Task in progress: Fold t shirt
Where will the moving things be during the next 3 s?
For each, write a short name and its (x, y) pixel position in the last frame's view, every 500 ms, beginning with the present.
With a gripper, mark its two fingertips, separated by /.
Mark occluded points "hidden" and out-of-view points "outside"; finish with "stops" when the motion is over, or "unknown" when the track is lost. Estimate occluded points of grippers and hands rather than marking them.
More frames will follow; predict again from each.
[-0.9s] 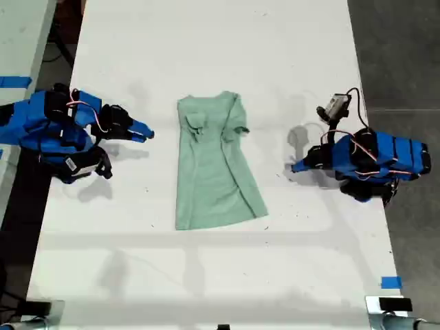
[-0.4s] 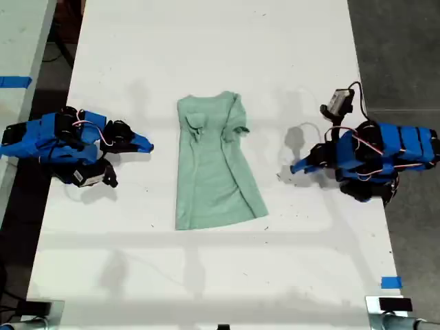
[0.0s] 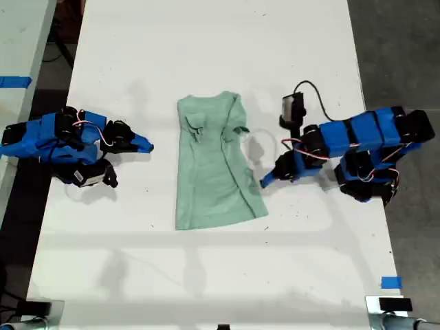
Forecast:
right gripper: (261, 184)/(263, 187) (247, 201)/(265, 196) (261, 201)/(268, 199) (244, 205)/(250, 204) (228, 209)/(231, 210) (210, 215)/(230, 210) (235, 185)/(261, 181)

